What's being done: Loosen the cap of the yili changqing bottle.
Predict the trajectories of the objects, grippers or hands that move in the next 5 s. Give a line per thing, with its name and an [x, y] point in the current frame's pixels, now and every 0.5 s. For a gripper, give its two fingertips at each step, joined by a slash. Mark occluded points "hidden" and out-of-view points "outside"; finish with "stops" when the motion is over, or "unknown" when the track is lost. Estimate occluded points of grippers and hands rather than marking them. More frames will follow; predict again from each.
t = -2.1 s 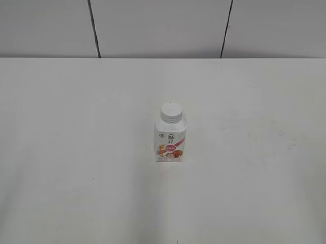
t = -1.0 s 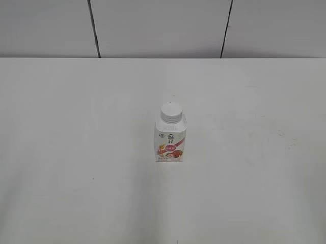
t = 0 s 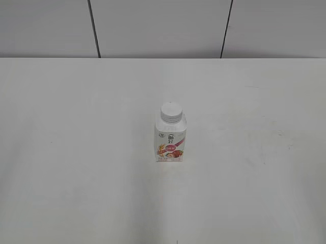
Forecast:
robot's left gripper: outside outside outside outside outside [13, 82]/[37, 89] [68, 101]/[82, 112] [94, 118]/[103, 132] [125, 118]/[130, 138] [144, 116]/[148, 136] [160, 119]/[163, 140]

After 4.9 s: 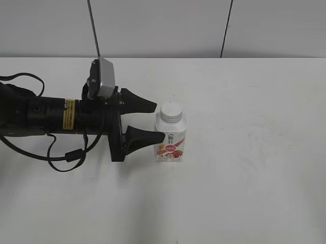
robot's left gripper: [157, 118]/[160, 139] [166, 119]/[170, 140] [167, 119]/[170, 136] stops
robot's right gripper: outside outside outside outside outside [300, 85]/outside [271, 84]/[294, 86] [201, 92]/[221, 88] [175, 110]/[189, 99] [166, 109]/[182, 100] [161, 115]/[177, 106]

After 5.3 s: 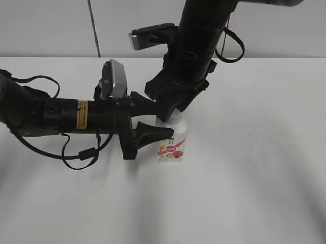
white bottle cap: [172, 111] [172, 111] [172, 111] [172, 111] [172, 111] [172, 110] [171, 109] [177, 97] [187, 85] [212, 77] [254, 84]
robot's right gripper: [161, 116]/[176, 108] [161, 111]/[175, 103] [162, 106]/[180, 95] [162, 113]/[179, 102] [163, 116]/[177, 107] [167, 116]/[171, 102] [174, 116]/[169, 101] [174, 103]/[169, 88] [184, 90]/[195, 77] [193, 82]/[209, 76] [244, 87]/[262, 84]

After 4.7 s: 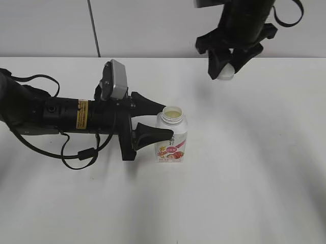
white bottle cap: [225, 72] [259, 93] [253, 121] [250, 133] stops
robot's left gripper: [167, 122]/[170, 139] [167, 122]/[170, 139] [167, 122]/[170, 139] [167, 122]/[170, 139] [163, 125]/[165, 149] [136, 110]/[138, 132] [60, 41]/[80, 60] outside/[4, 58] outside outside outside
robot's right gripper: [212, 76]/[229, 72] [249, 96]/[266, 93] [243, 122]/[260, 120] [237, 133]/[261, 131] [242, 117]/[268, 116] [251, 87]/[279, 86] [272, 58]/[302, 52] [303, 58]/outside outside outside outside

